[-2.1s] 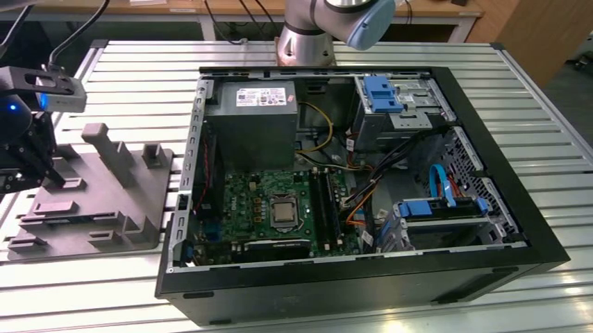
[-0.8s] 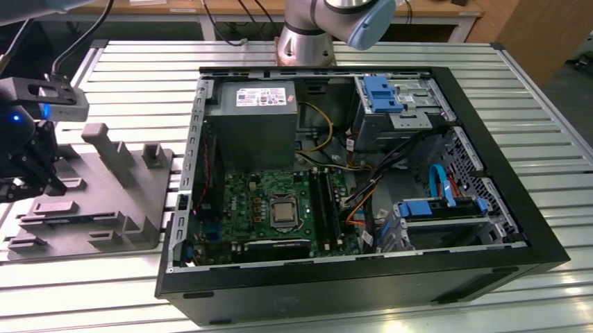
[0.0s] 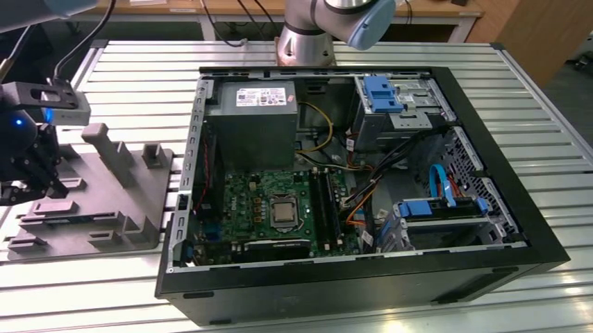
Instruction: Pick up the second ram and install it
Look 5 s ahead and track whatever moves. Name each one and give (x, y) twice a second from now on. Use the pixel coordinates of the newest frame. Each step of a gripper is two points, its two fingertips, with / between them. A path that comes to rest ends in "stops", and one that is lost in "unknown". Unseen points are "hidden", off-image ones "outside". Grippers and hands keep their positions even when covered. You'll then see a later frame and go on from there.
gripper: (65, 200)/(65, 200) (66, 201)/(66, 201) (67, 205)/(67, 205) (68, 208)/(68, 208) (69, 210)/(69, 210) (69, 212)/(69, 212) (67, 213)/(67, 214) (66, 215)/(66, 215) stops

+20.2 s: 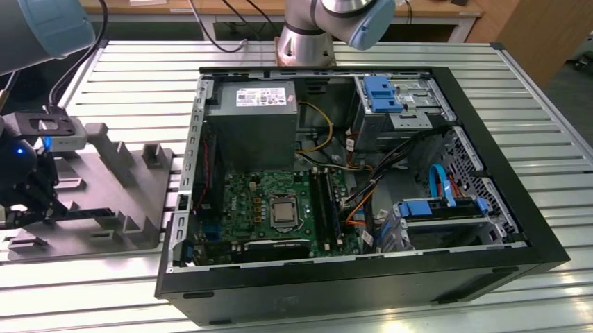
RAM stick: (63, 216) (62, 214) (60, 212) (59, 210) (57, 208) (55, 207) (53, 205) (51, 203) (49, 200) (46, 198) (43, 195)
gripper: (64, 218)/(64, 219) (63, 217)/(62, 217) (61, 215)/(61, 216) (59, 213)/(58, 214) (57, 212)/(56, 213) (54, 210)/(54, 211) (51, 208)/(51, 209) (49, 206)/(49, 207) (47, 204)/(47, 205) (45, 202)/(44, 203) (41, 199)/(41, 200)

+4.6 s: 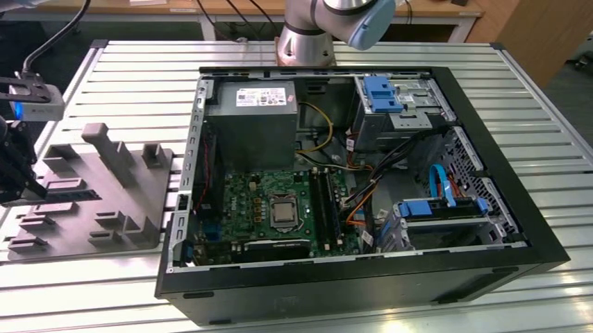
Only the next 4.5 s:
RAM stick: (45, 197) (43, 194) (40, 191) (37, 189) (35, 187) (32, 184) (30, 182) (27, 179) (24, 177) (22, 174)
gripper: (44, 201)/(44, 202) (40, 199)/(40, 199) (37, 196)/(37, 197) (34, 194)/(34, 194) (31, 191)/(30, 192) (27, 188)/(27, 189) (24, 186)/(23, 186) (21, 183)/(20, 184) (17, 180)/(17, 181) (14, 178)/(14, 179)

